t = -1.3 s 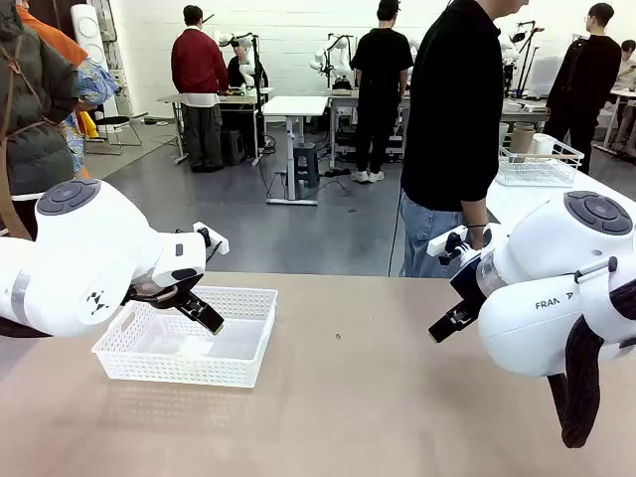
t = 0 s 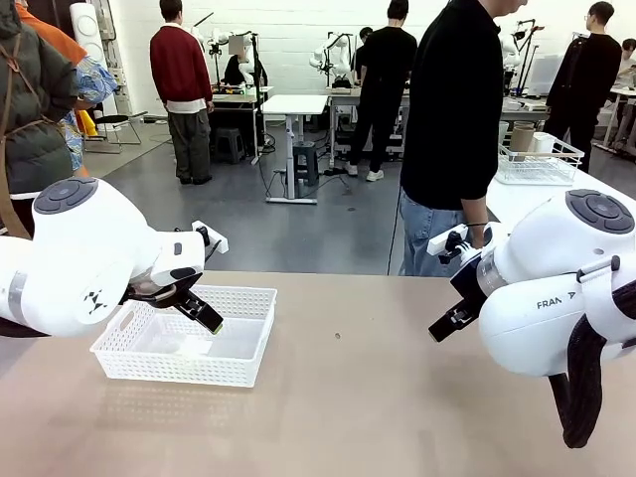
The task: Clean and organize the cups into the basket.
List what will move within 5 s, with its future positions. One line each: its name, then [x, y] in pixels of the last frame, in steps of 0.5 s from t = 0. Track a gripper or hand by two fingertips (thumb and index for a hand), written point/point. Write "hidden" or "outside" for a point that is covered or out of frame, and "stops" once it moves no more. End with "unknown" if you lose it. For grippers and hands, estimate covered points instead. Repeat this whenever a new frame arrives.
brown cup: [522, 138] [522, 138] [522, 138] [522, 138] [522, 138] hidden [546, 106] [550, 106] [546, 112] [540, 116] [530, 118]
blue towel: hidden hidden hidden hidden hidden hidden [550, 121] [544, 118] [539, 125] [533, 138] [525, 153]
hand on the left: outside outside outside outside [523, 129]/[533, 127] outside [536, 95]/[542, 100] [525, 97]/[537, 102] [528, 97]/[537, 103] [527, 102]/[535, 108] [523, 109]/[531, 114]
hand on the right: [481, 250]/[475, 260] [483, 251]/[474, 262] [486, 252]/[473, 263] [488, 217]/[479, 225] outside [586, 213]/[595, 213] [569, 88]/[583, 90] [550, 79]/[564, 76] [555, 92]/[572, 89] [555, 100]/[569, 102] [548, 103]/[555, 111]
robot's left gripper: [216, 329]/[185, 307] [216, 329]/[185, 307] [204, 319]/[172, 296] [141, 336]/[116, 306] [141, 335]/[116, 306] [93, 310]/[90, 309] outside/[3, 265] outside outside stops
robot's right gripper: [468, 315]/[434, 337] [468, 315]/[434, 337] [479, 307]/[444, 330] [536, 339]/[502, 372] [535, 342]/[502, 375] [518, 347]/[502, 343] [621, 322]/[627, 284] outside outside outside outside

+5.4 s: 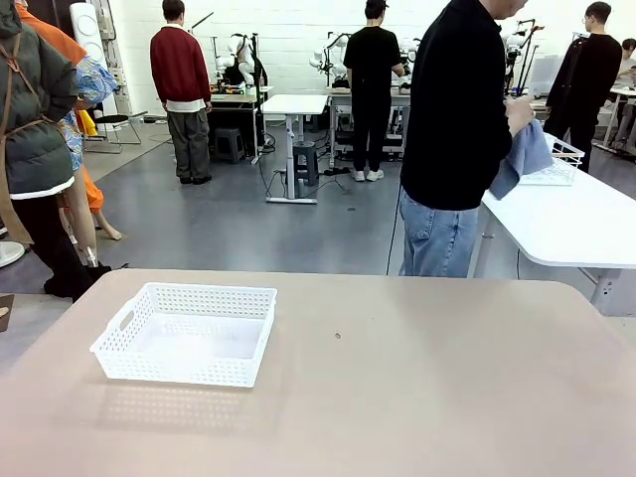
brown cup: [517, 115] [522, 114] [528, 114] [544, 133] [558, 200] [517, 325] [491, 331] [475, 335] stops
blue towel: [520, 157] [525, 151] [532, 155] [536, 169] [534, 176] [533, 176] [530, 177] [518, 175] [495, 168] [486, 163] [492, 164]
hand on the left: outside outside [522, 109]/[528, 116] [534, 117]/[539, 124] [549, 128]/[553, 135] [546, 135]/[547, 146] [543, 134]/[544, 144] [534, 130]/[536, 138] [516, 121]/[518, 128] [505, 118]/[507, 125] [514, 117]/[516, 123]
hand on the right: [527, 98]/[535, 106] [552, 98]/[564, 106] [566, 99]/[581, 110] [571, 121]/[589, 129] [580, 183]/[594, 181] [558, 275]/[539, 291] [570, 247]/[578, 251] [559, 198]/[578, 198] [518, 133]/[524, 138] [503, 129]/[507, 135] [516, 124]/[521, 132]
robot's left gripper: outside outside outside outside outside outside outside outside outside outside [50, 254]/[17, 273]
robot's right gripper: outside outside outside outside outside outside outside outside outside outside [615, 357]/[634, 362]

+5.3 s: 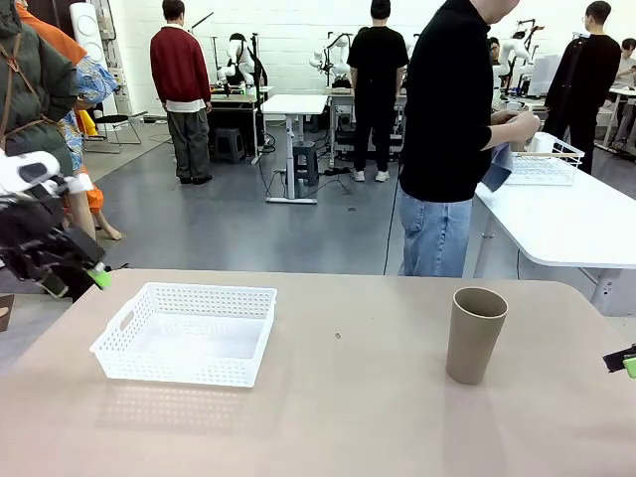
blue towel: [498, 163] [519, 149] [523, 149] [525, 152] [535, 143] [540, 134] [535, 141] [531, 145] [526, 144] [521, 142] [514, 137]
hand on the right: [531, 113]/[539, 120] [536, 124]/[541, 124] [537, 126]/[542, 123] [537, 128]/[543, 124] [530, 114]/[540, 117] [529, 113]/[540, 119] [525, 116]/[536, 121] [530, 115]/[541, 110] [515, 113]/[525, 116] [507, 113]/[518, 116] [501, 110]/[512, 114]
robot's left gripper: [100, 284]/[59, 292] [130, 312]/[88, 309] [130, 313]/[88, 310] [133, 310]/[90, 307] [148, 308]/[103, 304] [145, 307]/[100, 303] [145, 307]/[100, 303] [144, 310]/[100, 306] [139, 327]/[96, 321] [134, 337]/[92, 329] [131, 338]/[89, 330]
robot's right gripper: [608, 366]/[628, 370] [611, 359]/[631, 364] [609, 358]/[630, 365] [545, 353]/[571, 374] [537, 338]/[552, 362] [517, 331]/[529, 361] [515, 333]/[528, 364] [514, 332]/[527, 363] [506, 324]/[518, 352] [493, 326]/[502, 352] [479, 327]/[489, 355]

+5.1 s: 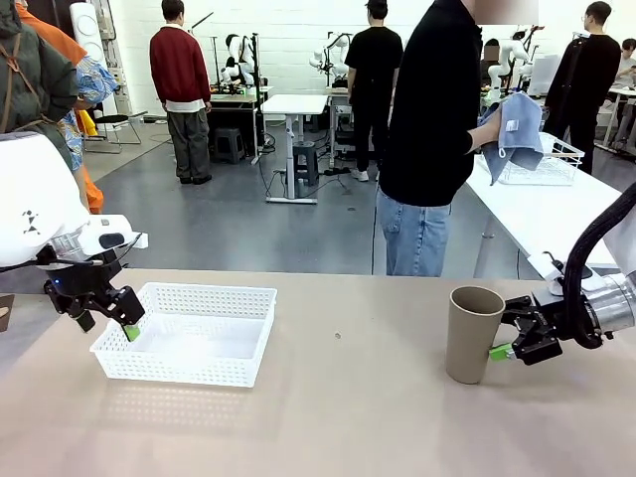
white plastic basket: [189, 337] [189, 337] [189, 337] [189, 337] [189, 337] [189, 337] [191, 335] [194, 333] [241, 341] [291, 345] [321, 344]
brown cup: [473, 334] [472, 334] [469, 334] [469, 334] [469, 334] [468, 334] [468, 334] [469, 333] [502, 266] [520, 235] [518, 237]
blue towel: [513, 135] [514, 139] [514, 139] [525, 137] [531, 136] stops
hand on the right: [500, 109]/[511, 112] [504, 111]/[515, 116] [499, 112]/[511, 117] [506, 111]/[517, 116] [510, 111]/[521, 116] [514, 111]/[524, 117] [514, 112]/[524, 117] [511, 113]/[522, 117] [507, 116]/[518, 120] [516, 111]/[527, 110] [522, 110]/[532, 110]
robot's left gripper: [131, 338]/[89, 331] [130, 346]/[89, 338] [129, 349]/[87, 343] [131, 347]/[88, 341] [115, 353]/[96, 353] [106, 353]/[103, 353] [106, 354]/[103, 354] [113, 356]/[111, 356] [163, 362]/[160, 362] [214, 366]/[211, 366] [247, 360]/[245, 360]
robot's right gripper: [478, 327]/[489, 355] [465, 327]/[477, 357] [451, 333]/[465, 362] [450, 334]/[464, 363] [448, 346]/[452, 354] [448, 343]/[455, 357] [449, 337]/[461, 362] [449, 334]/[461, 359] [477, 267]/[487, 291] [500, 234]/[508, 258] [494, 244]/[503, 267]

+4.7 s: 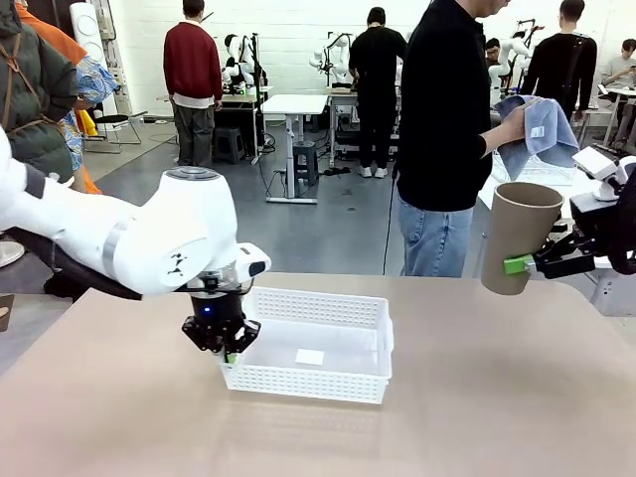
white plastic basket: [310, 346] [329, 343] stops
brown cup: [519, 236] [518, 237] [511, 236] [467, 221] [429, 244] [402, 271] [399, 272] [385, 277] [369, 298] [358, 317] [356, 331]
blue towel: [537, 134] [532, 140] [533, 140] hidden hidden [531, 149] [530, 150] [528, 154] [522, 158] [515, 161] [512, 166]
hand on the right: [523, 107]/[533, 102] [521, 111]/[532, 116] [522, 113]/[532, 119] outside outside outside outside outside outside outside outside
robot's left gripper: [230, 365]/[228, 365] [254, 359]/[252, 359] stops
robot's right gripper: [494, 243]/[503, 266] [494, 243]/[503, 267] [491, 244]/[501, 269] [461, 216]/[471, 238] [423, 276]/[432, 295] [406, 280]/[415, 297] [407, 282]/[416, 299] [388, 285]/[394, 304] [373, 311]/[378, 329] [361, 329]/[366, 346] [360, 344]/[365, 360]

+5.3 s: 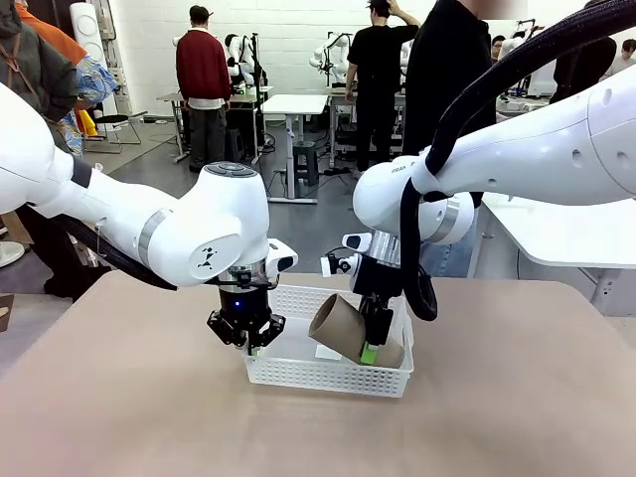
brown cup: [355, 335] [352, 349] stops
green cup: hidden hidden hidden hidden hidden [526, 131] [523, 174] [510, 290] [491, 333] stops
blue towel: [512, 167] [518, 163] [524, 156] hidden [521, 155] [531, 152] [535, 148] [532, 156] [530, 155] [522, 148] [506, 134]
hand on the left: outside outside outside outside outside outside [528, 113]/[541, 117] [532, 127]/[552, 125] [530, 129]/[551, 125] [522, 123]/[542, 119] [507, 109]/[522, 106]
hand on the right: outside outside outside outside [534, 112]/[547, 117] [540, 114]/[556, 120] [539, 153]/[547, 165] [526, 246]/[509, 270] [515, 270]/[499, 292] [546, 192]/[553, 205] [516, 111]/[523, 121]
robot's right gripper: [359, 347]/[365, 363] [359, 343]/[366, 361] [362, 326]/[369, 345] [426, 275]/[431, 299] [469, 307]/[476, 335] [466, 302]/[473, 330] [518, 263]/[563, 290] [591, 262]/[628, 292] [628, 287]/outside stops

